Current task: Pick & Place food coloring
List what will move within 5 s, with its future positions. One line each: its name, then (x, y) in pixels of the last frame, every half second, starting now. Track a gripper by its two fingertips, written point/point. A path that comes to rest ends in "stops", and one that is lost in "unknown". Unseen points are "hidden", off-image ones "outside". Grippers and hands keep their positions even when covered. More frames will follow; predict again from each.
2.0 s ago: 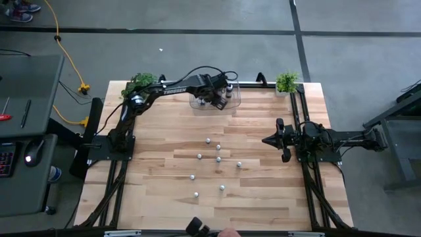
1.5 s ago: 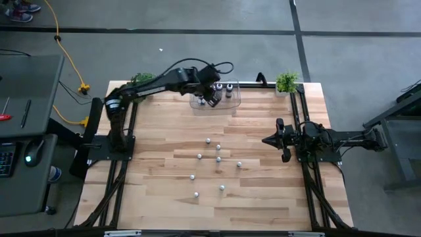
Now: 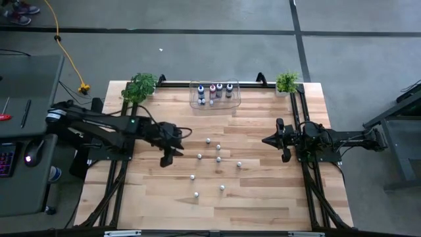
small white bottle cap: (192, 177) (192, 177) (192, 177) (192, 177) hidden hidden hidden hidden hidden hidden (195, 129)
robot's left gripper: (184, 149)/(184, 155) (190, 162)/(187, 171) (192, 170)/(188, 182) (196, 171)/(193, 183) (195, 171)/(193, 183) (195, 172)/(193, 182) (194, 174)/(193, 180) (193, 177)/(193, 179) (190, 172)/(190, 175) (188, 154)/(188, 157) (200, 121)/(200, 124)

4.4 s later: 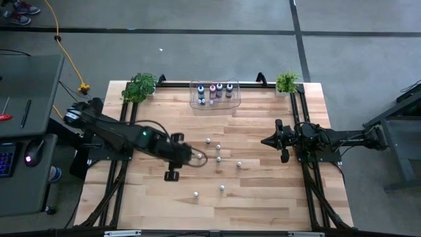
robot's left gripper: (188, 159)/(188, 162) (197, 128)/(197, 130) (206, 104)/(207, 106) (216, 91)/(217, 93) (215, 94)/(217, 96) (218, 99)/(220, 100) (216, 98)/(218, 100) (217, 100)/(218, 101) stops

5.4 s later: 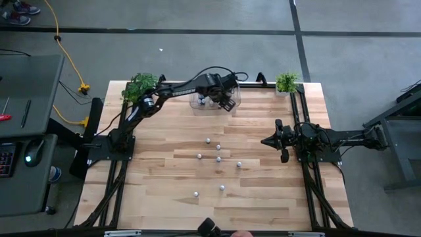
robot's left gripper: (219, 97)/(223, 101) (219, 89)/(224, 94) (205, 105)/(208, 111) (196, 116)/(199, 123) (195, 146)/(196, 152) (192, 149)/(191, 155) (195, 147)/(193, 157) (201, 148)/(200, 159) stops

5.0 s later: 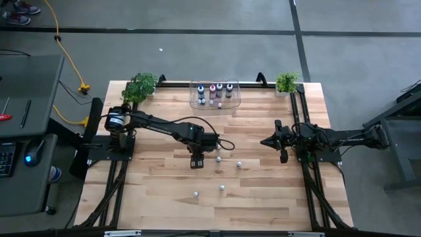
robot's left gripper: (201, 151)/(200, 157) (201, 152)/(201, 157) (201, 153)/(201, 155) (197, 148)/(197, 150) (190, 140)/(191, 142) (192, 130)/(193, 132) (204, 107)/(206, 108) (208, 98)/(209, 99) (205, 98)/(207, 99) (201, 103)/(203, 103) (201, 102)/(203, 103)

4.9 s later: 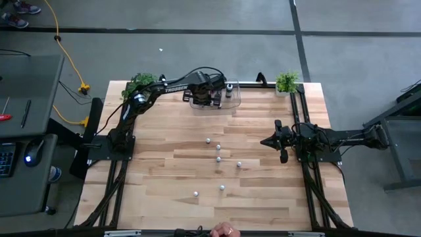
robot's left gripper: (201, 103)/(203, 103) (202, 103)/(204, 104) (202, 104)/(205, 104) (201, 103)/(207, 104) (207, 96)/(212, 97) (200, 82)/(206, 85) (191, 96)/(196, 102) (198, 115)/(200, 121) (206, 130)/(205, 136) (207, 133)/(205, 139) (211, 133)/(207, 143)

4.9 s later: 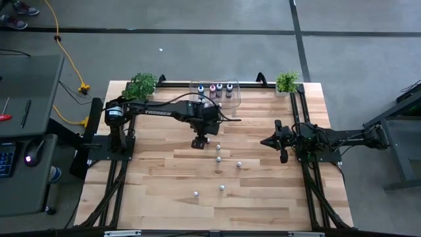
robot's left gripper: (210, 132)/(207, 141) (210, 133)/(208, 143) (210, 134)/(208, 144) (210, 137)/(209, 143) (209, 138)/(209, 142) (209, 137)/(209, 138) (209, 127)/(209, 128) (207, 122)/(208, 123) (203, 109)/(204, 110) (198, 93)/(199, 94) (209, 85)/(210, 86)

